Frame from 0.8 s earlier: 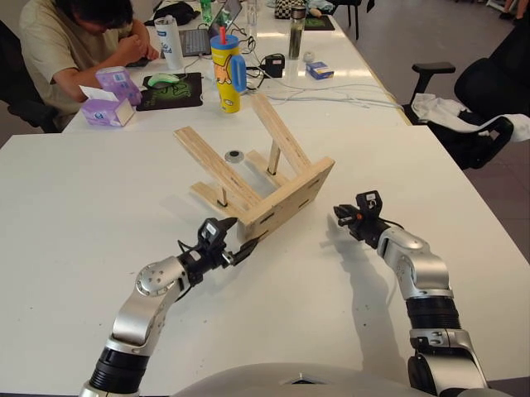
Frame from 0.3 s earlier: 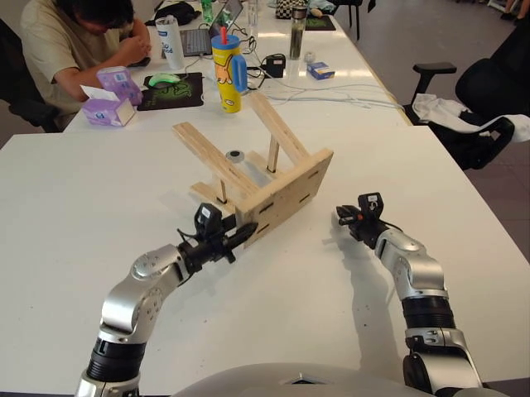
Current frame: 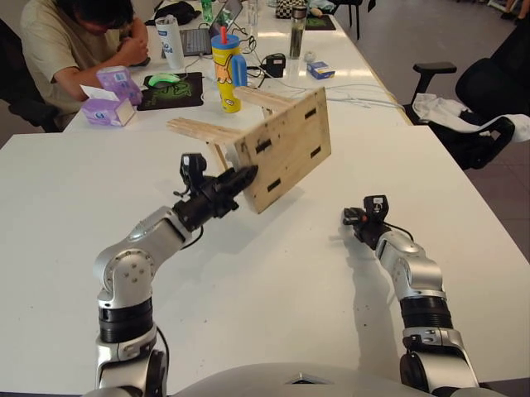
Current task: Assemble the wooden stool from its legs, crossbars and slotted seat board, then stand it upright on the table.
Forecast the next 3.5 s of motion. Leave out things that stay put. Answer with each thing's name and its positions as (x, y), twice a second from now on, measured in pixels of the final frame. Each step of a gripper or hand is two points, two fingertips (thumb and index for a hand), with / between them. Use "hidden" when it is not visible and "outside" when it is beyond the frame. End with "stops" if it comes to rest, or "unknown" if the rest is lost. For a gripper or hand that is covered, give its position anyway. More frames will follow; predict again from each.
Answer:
wooden stool: (260, 144) (205, 111) (190, 115) (190, 115) (166, 99) (169, 97) stops
left gripper: (241, 166)/(258, 166) (161, 97)/(166, 88) (144, 147)/(149, 142) (229, 182)/(247, 194) (97, 126)/(123, 131) (155, 148)/(182, 151) (196, 129)/(223, 129) (205, 130)/(230, 128)
right gripper: (344, 209)/(349, 208) (339, 208)/(344, 206) (335, 208)/(340, 206) (333, 206)/(338, 204) (321, 202)/(327, 201) (315, 184)/(322, 182) (314, 139)/(322, 137) (315, 136)/(323, 135)
hand on the left: (139, 41)/(146, 45) (135, 41)/(142, 46) (137, 41)/(144, 46) (104, 40)/(102, 36) (93, 39)/(89, 34) (99, 38)/(94, 33) outside outside
hand on the right: (142, 52)/(146, 57) (134, 52)/(138, 58) (136, 51)/(141, 56) (136, 52)/(143, 57) (125, 51)/(132, 55) (129, 48)/(137, 53) stops

